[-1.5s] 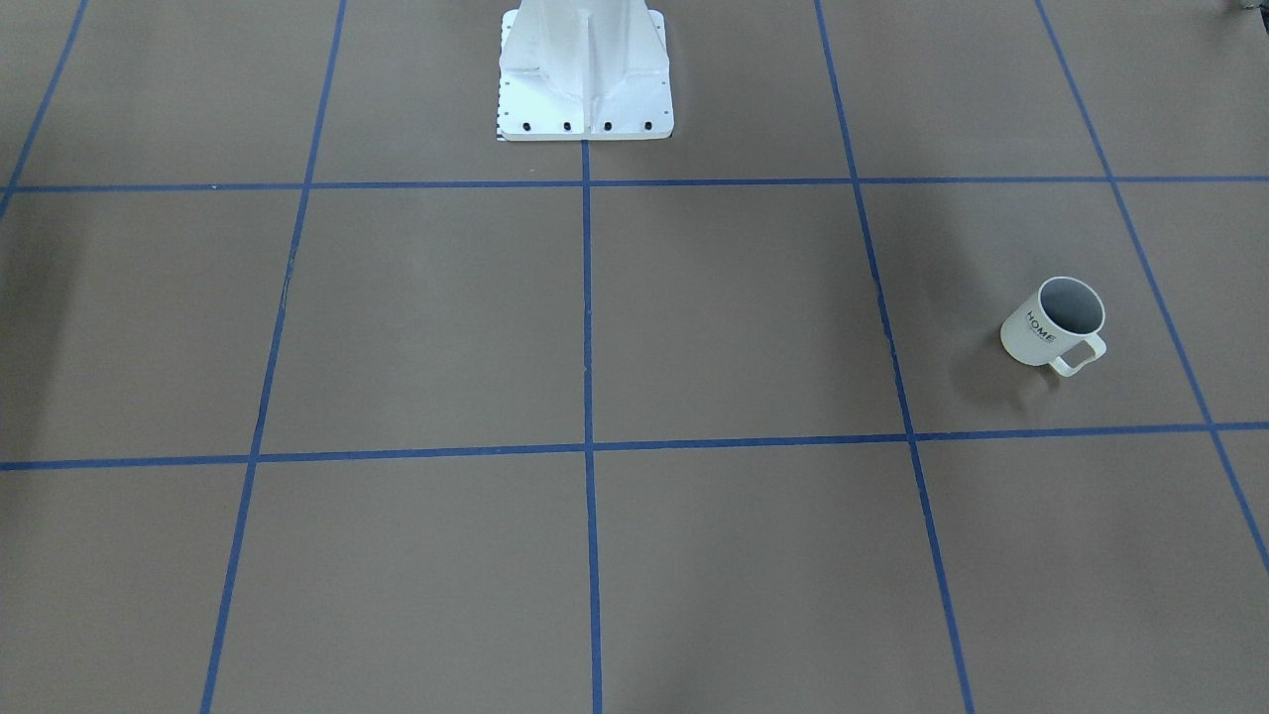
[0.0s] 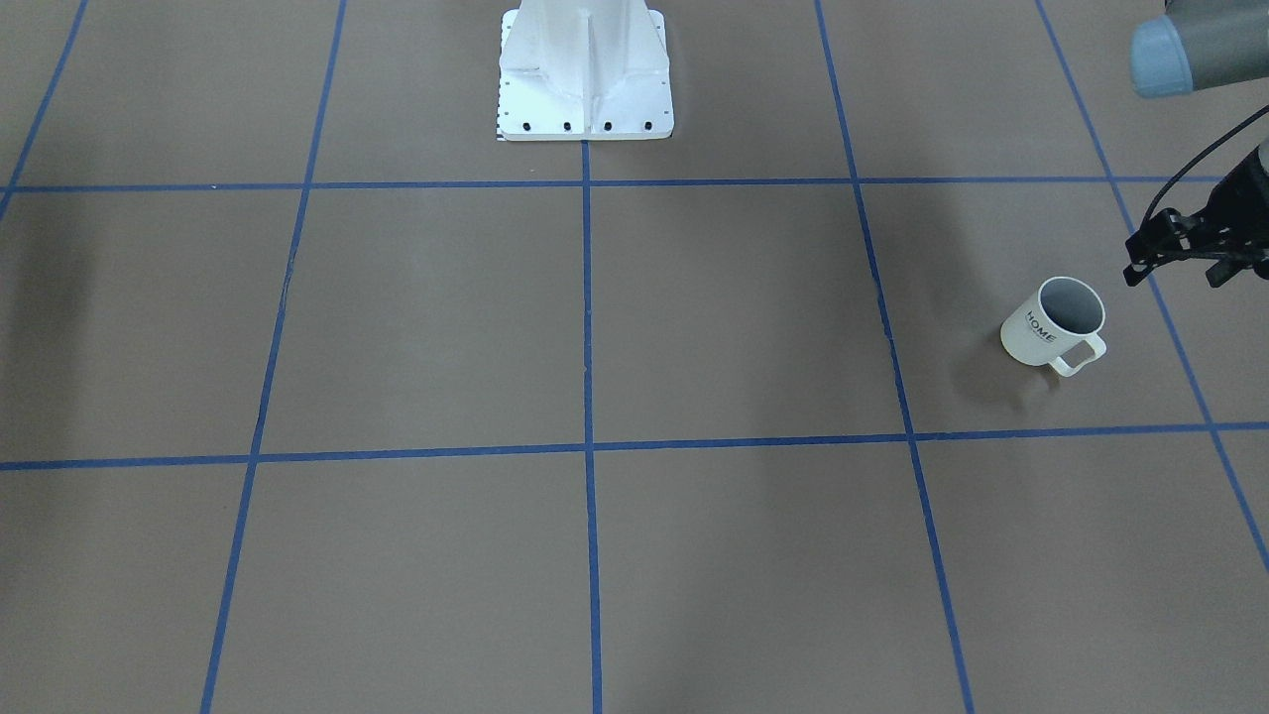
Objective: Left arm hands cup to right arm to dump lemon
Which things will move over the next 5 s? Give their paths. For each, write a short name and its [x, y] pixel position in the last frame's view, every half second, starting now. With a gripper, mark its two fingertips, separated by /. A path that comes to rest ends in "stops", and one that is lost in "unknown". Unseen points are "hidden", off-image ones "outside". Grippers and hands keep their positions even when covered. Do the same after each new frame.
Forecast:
white mug: [1053, 325] [1053, 325] [1053, 325] [1053, 325] [1053, 325] [1053, 325] [1052, 325] [1048, 330] [1039, 342] [1017, 356] [924, 375]
robot's left gripper: [1207, 283]/[1130, 281] [1183, 309]/[1109, 303] [1161, 315]/[1089, 308] [1143, 318]/[1075, 311] [1127, 318]/[1070, 312] [1119, 323]/[1070, 317] [1113, 326]/[1072, 321] [1074, 315]/[1071, 315] [1075, 321]/[1072, 321] [1068, 351]/[1065, 351] [1005, 385]/[1002, 386]
robot's right gripper: outside outside outside outside outside outside outside outside outside outside [175, 413]/[69, 451]

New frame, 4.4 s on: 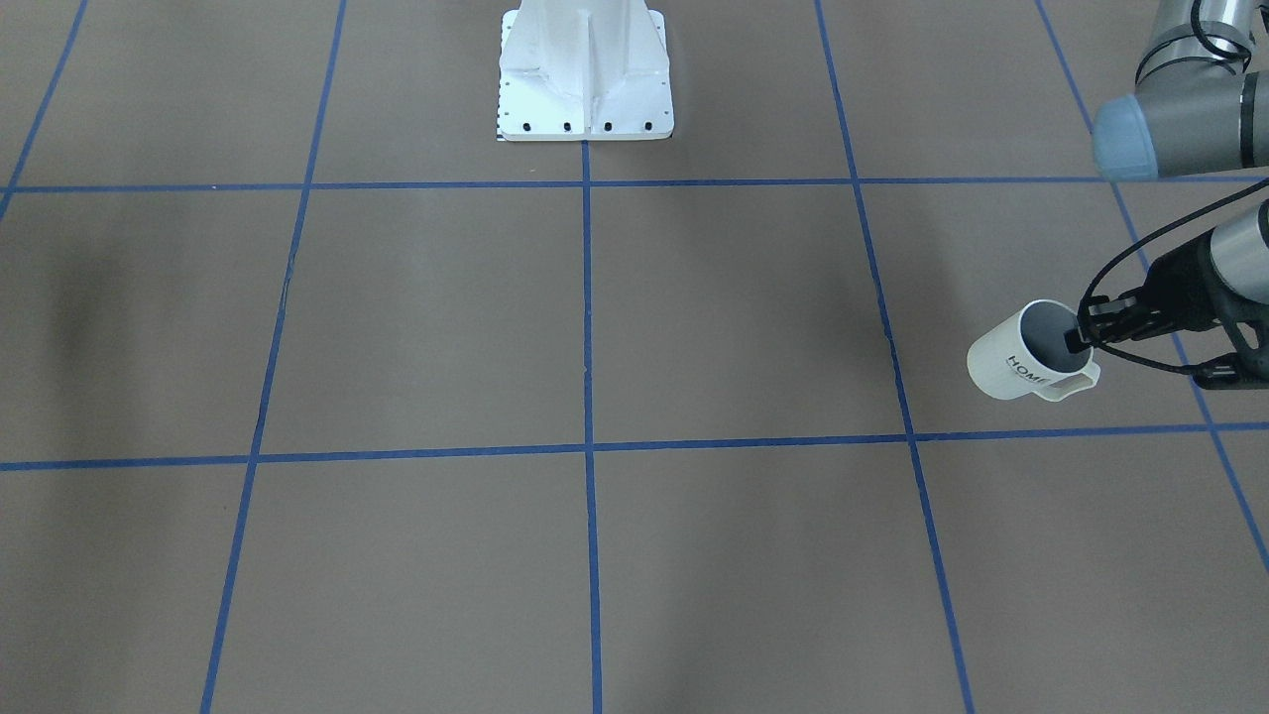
white mug: [1031, 353] [938, 372] [845, 391] [768, 411] [708, 432] [656, 422] [612, 391] [580, 367] [572, 357] [565, 347] [559, 337]
yellow-green lemon: hidden hidden [789, 409] [758, 419] [696, 440] [645, 430] [601, 399] [571, 375] [565, 365] [559, 355] [553, 346]
robot's left gripper: [1073, 345]/[1069, 345] [1015, 383]/[1012, 384] [908, 384]/[904, 385] [813, 409]/[810, 410] [755, 430]/[751, 431] [697, 415]/[693, 415] [639, 374]/[635, 374] [623, 360]/[619, 360] [612, 349]/[608, 349] [609, 338]/[605, 339] [599, 326]/[596, 326]
robot's right gripper: outside [134, 416]/[27, 453] [377, 365]/[286, 406] [532, 299]/[455, 335] [568, 279]/[490, 305] [578, 279]/[499, 301] [580, 290]/[503, 313] [581, 291]/[505, 314] [581, 291]/[505, 314] [576, 296]/[499, 318] [574, 298]/[496, 320]

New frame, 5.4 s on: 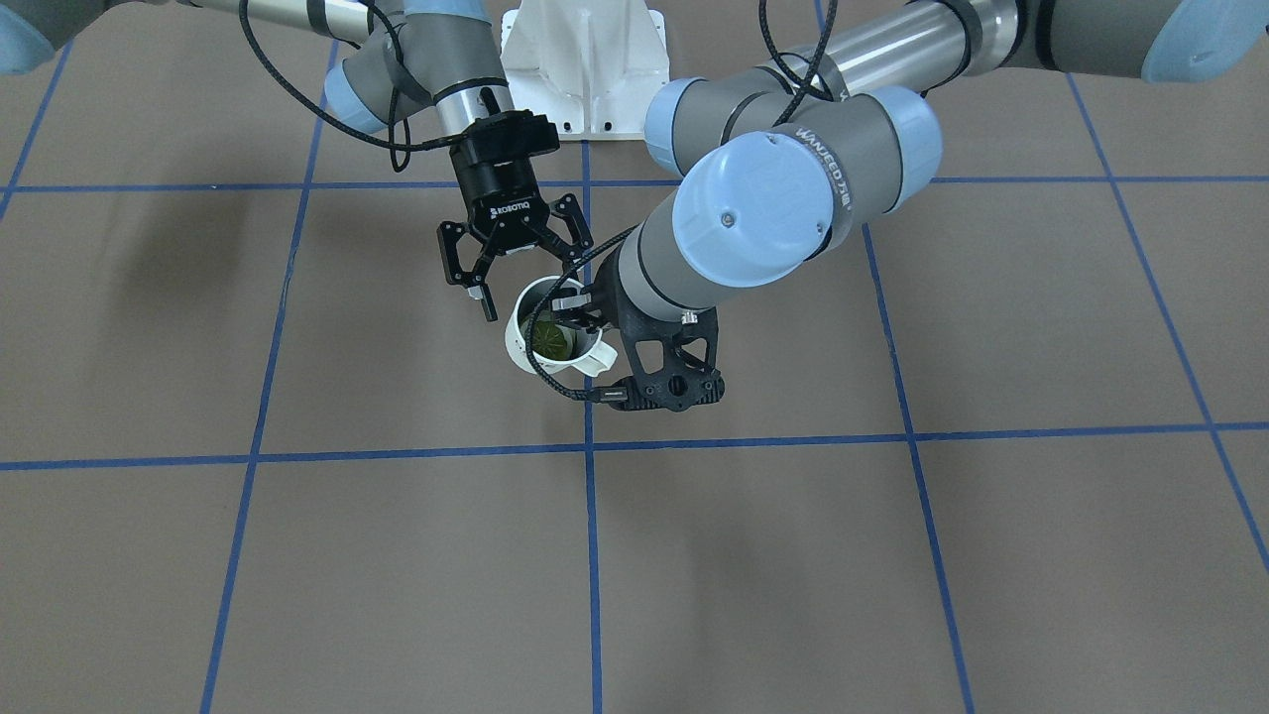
white mug: [555, 329] [549, 320] [542, 310] [537, 302] [526, 300] [502, 305] [479, 310] [400, 309] [222, 298] [71, 288] hidden
yellow-green lemon: [549, 339] [543, 329] [536, 318] [531, 311] [518, 310] [496, 317] [474, 323] [460, 327] hidden hidden hidden
robot's left gripper: [594, 321]/[590, 321] [585, 308]/[581, 308] [580, 302]/[577, 301] [579, 298]/[575, 298] [577, 290]/[572, 290] [599, 280]/[556, 278] [637, 283]/[551, 278] [687, 319]/[599, 320] [720, 339]/[631, 344] [744, 364]/[655, 370] [807, 408]/[716, 409]
robot's right gripper: [574, 298]/[496, 320] [573, 299]/[496, 321] [572, 301]/[494, 322] [568, 303]/[490, 325] [568, 304]/[490, 326] [568, 308]/[499, 327] [562, 308]/[491, 328] [445, 354]/[368, 366] [257, 349]/[178, 361] [89, 280]/[13, 296] outside

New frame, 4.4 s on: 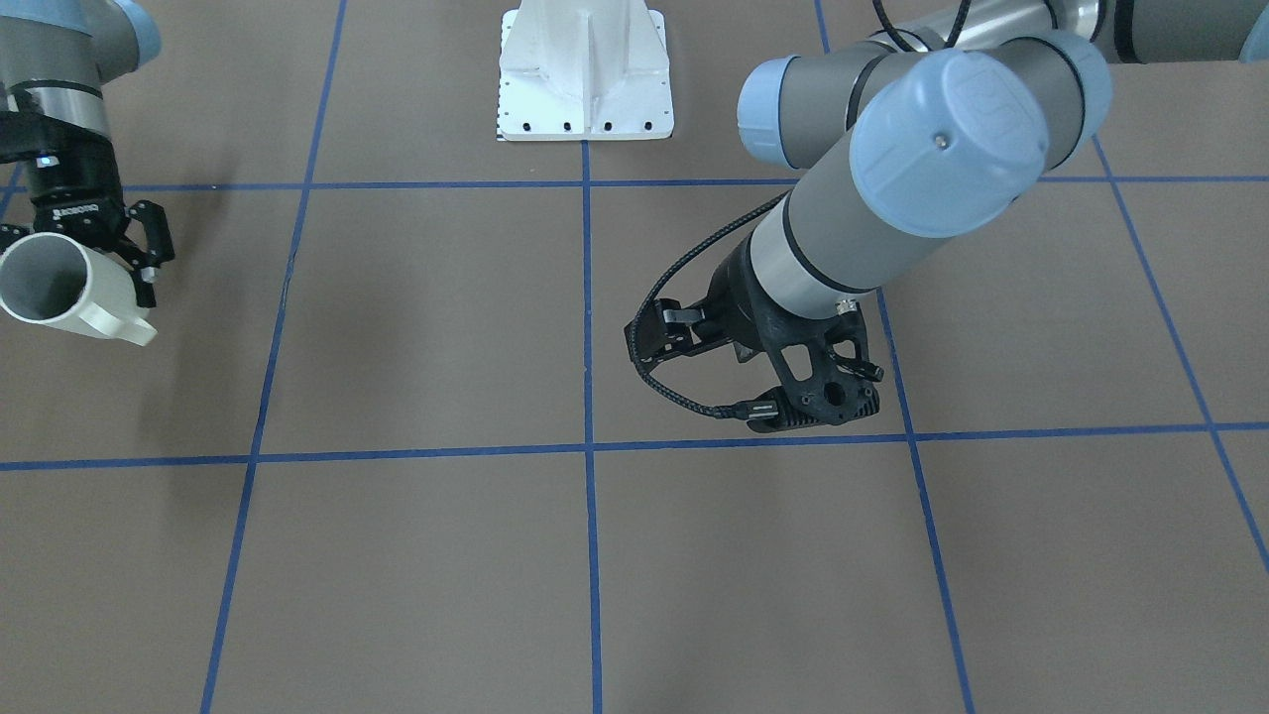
robot's left gripper: [740, 359]/[652, 367] [795, 402]/[704, 403] [914, 432]/[822, 425] [1012, 448]/[917, 436] [1022, 451]/[926, 439] [1037, 456]/[939, 444] [1055, 461]/[954, 450] stops
robot's right gripper: [112, 290]/[34, 305] outside outside outside outside outside outside outside outside outside outside

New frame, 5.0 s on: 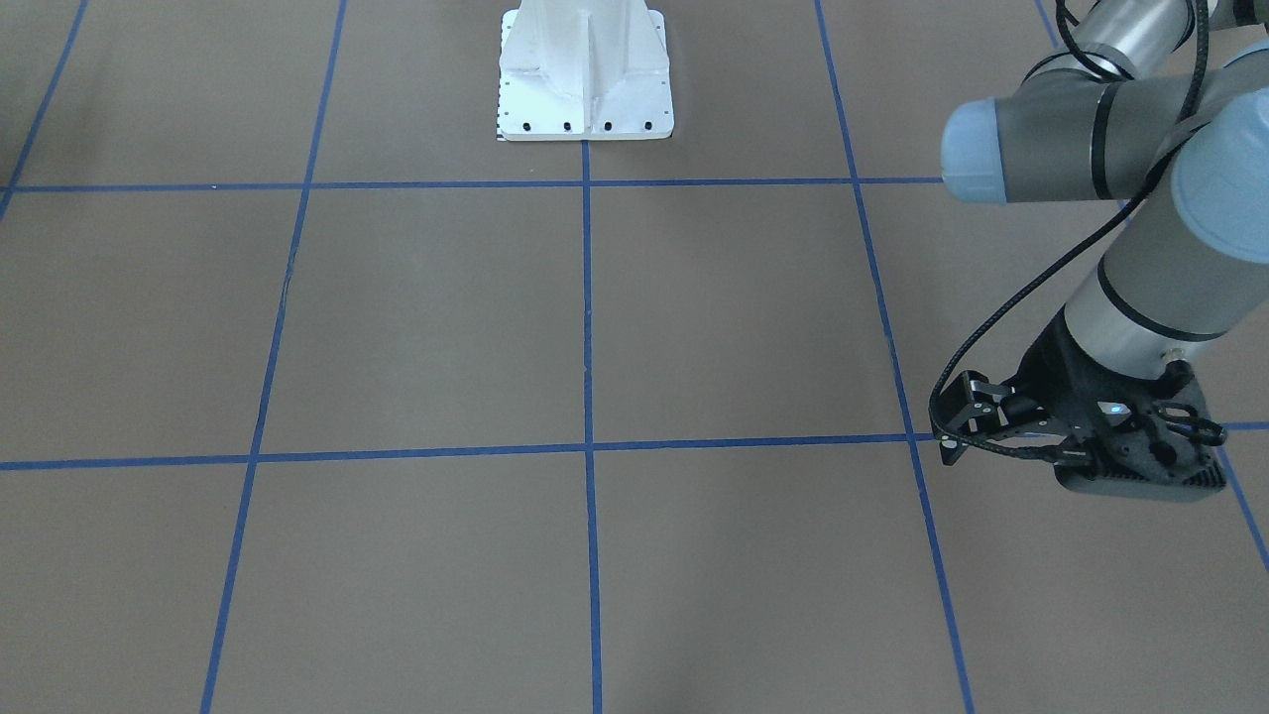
white mug: hidden hidden hidden hidden hidden hidden hidden hidden [513, 385] [549, 365] [573, 350]
robot's left gripper: [1051, 466]/[948, 455] [1050, 465]/[949, 455] [1049, 464]/[947, 454] [1039, 462]/[940, 451] [1024, 455]/[929, 445] [1014, 449]/[920, 440] [1009, 447]/[916, 440] [961, 432]/[871, 429] [830, 389]/[745, 389] [750, 359]/[662, 355] [730, 350]/[646, 344]
robot's right gripper: outside outside outside outside outside outside [243, 529]/[143, 544] [440, 465]/[353, 469] [542, 407]/[462, 405] [586, 383]/[509, 379] [594, 376]/[518, 373]

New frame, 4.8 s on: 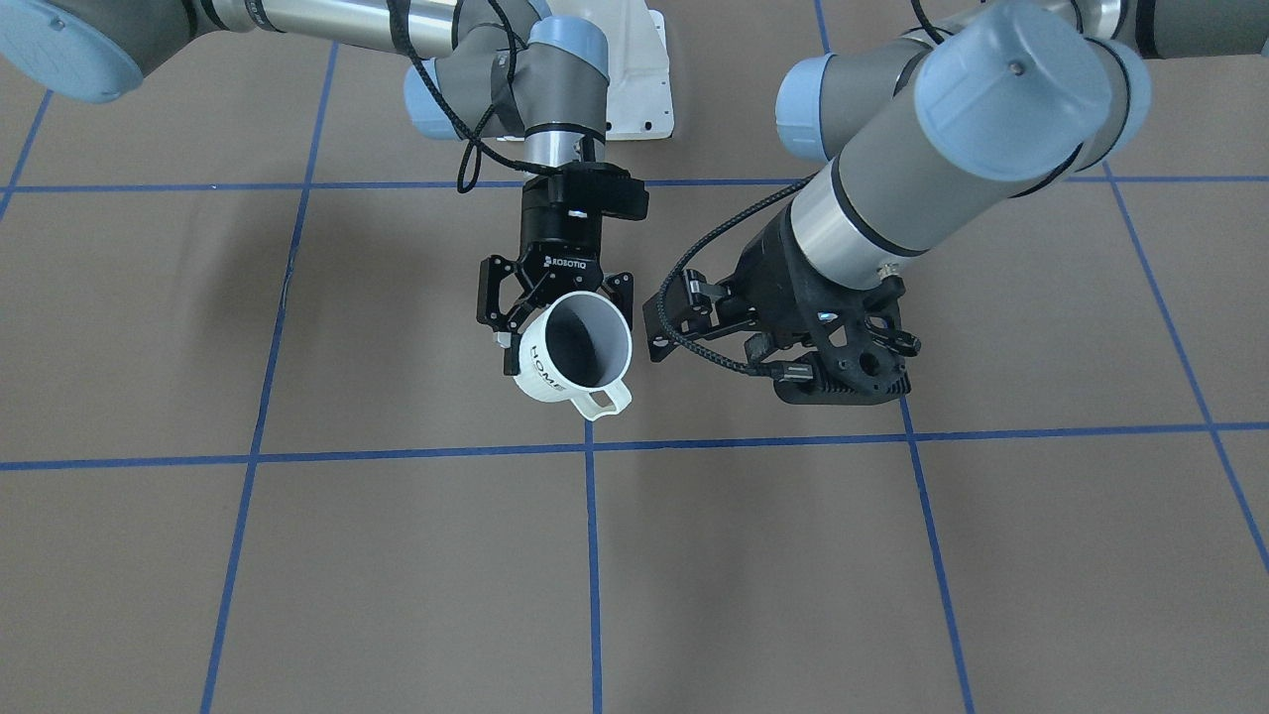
white mug: [573, 351] [574, 349] [575, 346] [576, 344] [577, 343] [577, 343] [577, 343] [576, 344] [583, 354] [613, 377] [774, 469]
robot's left gripper: [738, 353]/[652, 347] [708, 342]/[630, 335] [684, 333]/[611, 326] [667, 340]/[601, 334] [649, 342]/[604, 338] [638, 342]/[602, 339] [632, 341]/[602, 339] [618, 337]/[605, 336] [609, 334]/[604, 334] [643, 363]/[638, 364] [762, 445]/[757, 446]

